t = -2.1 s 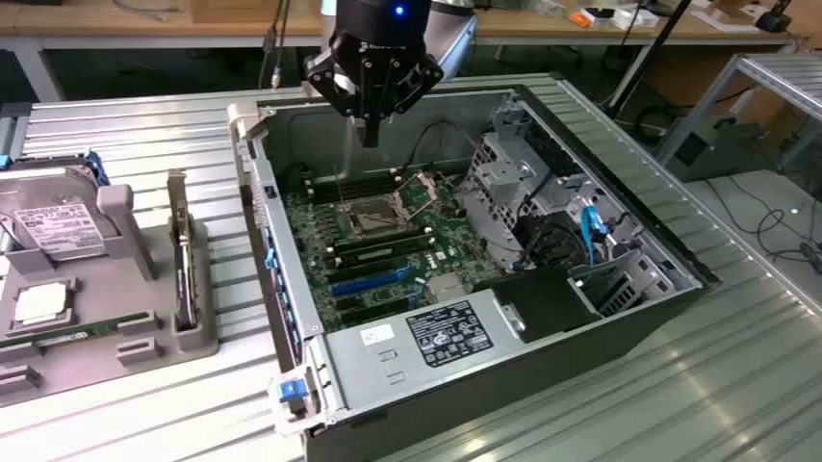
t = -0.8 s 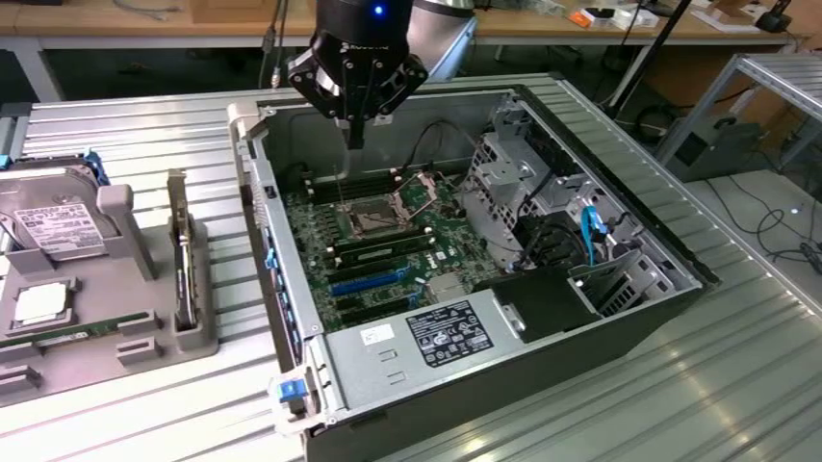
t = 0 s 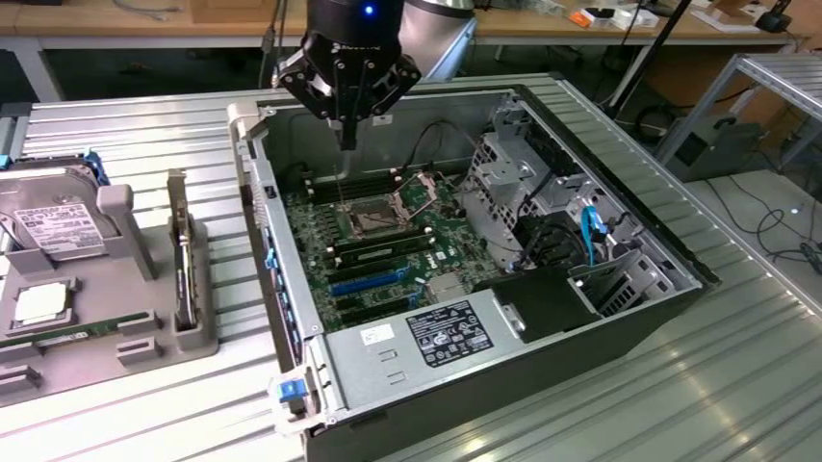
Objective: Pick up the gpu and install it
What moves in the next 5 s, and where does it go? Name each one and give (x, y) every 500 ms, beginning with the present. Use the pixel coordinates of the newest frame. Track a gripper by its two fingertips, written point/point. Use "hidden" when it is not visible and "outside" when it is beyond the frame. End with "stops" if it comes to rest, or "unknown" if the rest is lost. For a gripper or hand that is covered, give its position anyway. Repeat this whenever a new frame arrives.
gripper: (347, 144)/(346, 144) (342, 145)/(342, 145) (339, 145)/(338, 145) (334, 146)/(333, 146) (327, 146)/(327, 147) (324, 147)/(323, 147) (318, 147)/(318, 147) (309, 148)/(309, 149) (304, 149)/(303, 149) (297, 150)/(296, 150) (289, 151)/(288, 151)

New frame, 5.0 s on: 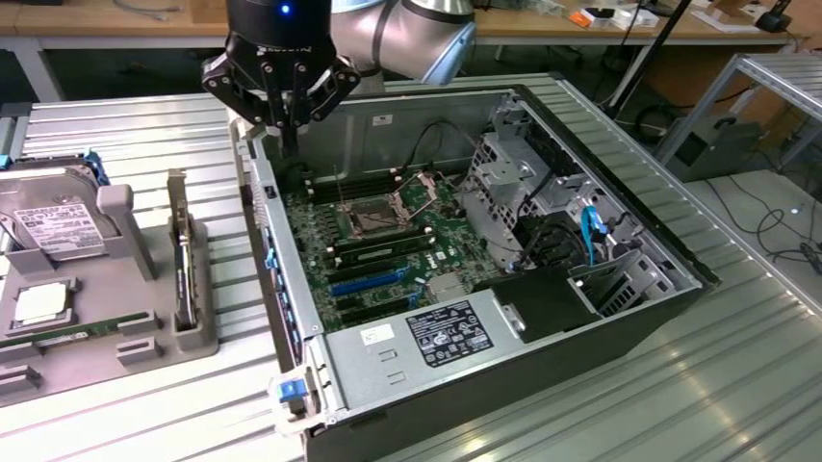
gripper: (289, 151)/(288, 151) (283, 152)/(283, 152) (275, 153)/(275, 153) (267, 154)/(266, 154) (255, 155)/(254, 155) (246, 156)/(246, 156) (234, 157)/(233, 157) (224, 159)/(223, 159) (214, 160)/(213, 160) (205, 161)/(204, 161) (197, 162)/(196, 162)

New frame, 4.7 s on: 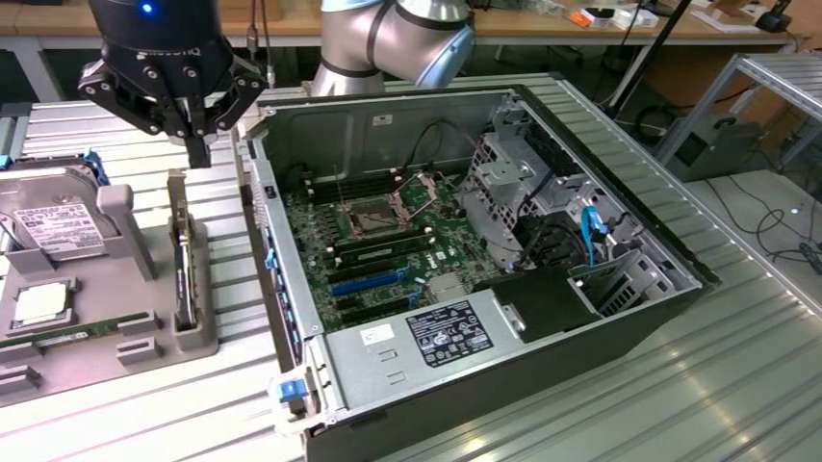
gripper: (202, 161)/(201, 161) (192, 162)/(192, 162) (179, 164)/(179, 164) (170, 165)/(169, 165) (170, 165)/(169, 165) (170, 165)/(169, 165) (175, 165)/(164, 166) (186, 163)/(153, 166) (186, 163)/(152, 166) (189, 166)/(147, 170) (189, 174)/(147, 178)

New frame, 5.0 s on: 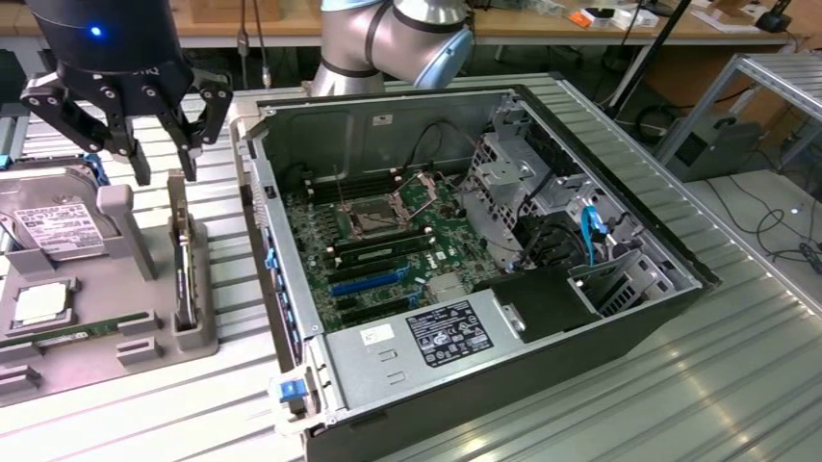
gripper: (189, 174)/(147, 178) (189, 179)/(148, 183) (189, 183)/(149, 187) (190, 187)/(150, 191) (191, 190)/(151, 194) (192, 192)/(152, 196) (193, 195)/(153, 199) stops

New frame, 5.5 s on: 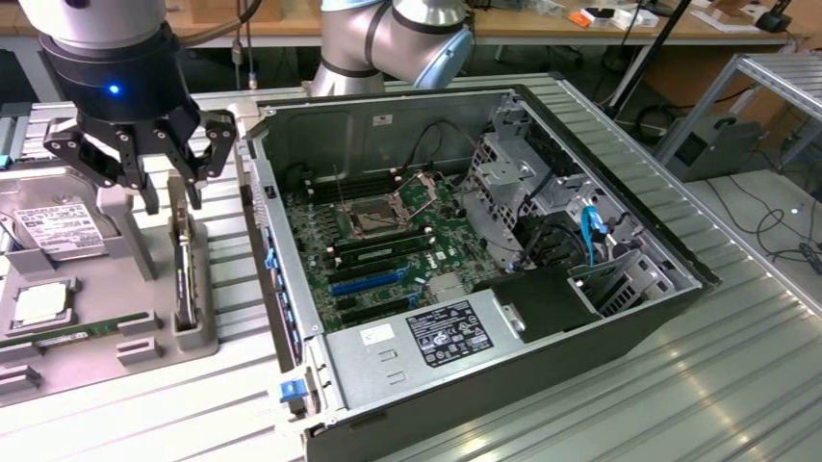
gripper: (195, 203)/(156, 207) (196, 205)/(157, 209) (196, 207)/(158, 212) (197, 210)/(159, 214) (196, 215)/(158, 219) (196, 218)/(159, 222) (197, 223)/(160, 227) (198, 228)/(162, 233) (199, 231)/(163, 236) (198, 235)/(162, 240) (198, 239)/(162, 243)

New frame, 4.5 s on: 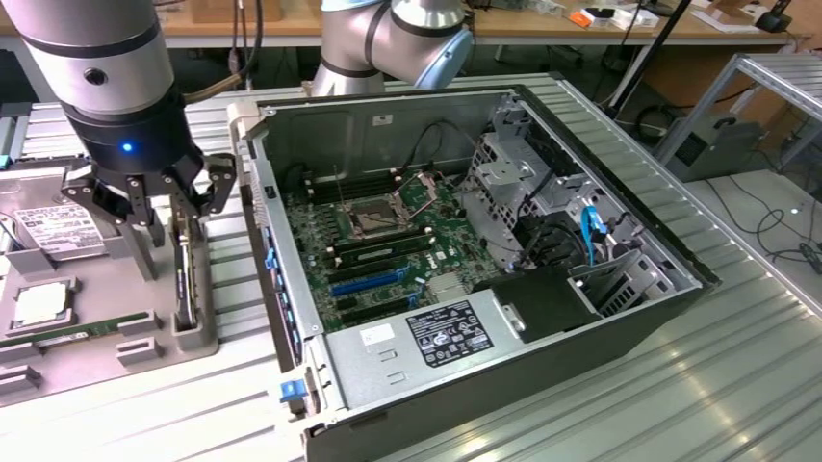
gripper: (198, 235)/(162, 240) (198, 239)/(162, 243) (199, 243)/(164, 248) (201, 248)/(166, 253) (201, 252)/(166, 257) (201, 250)/(167, 255) (200, 250)/(167, 254) (200, 251)/(166, 257) (201, 255)/(168, 260) stops

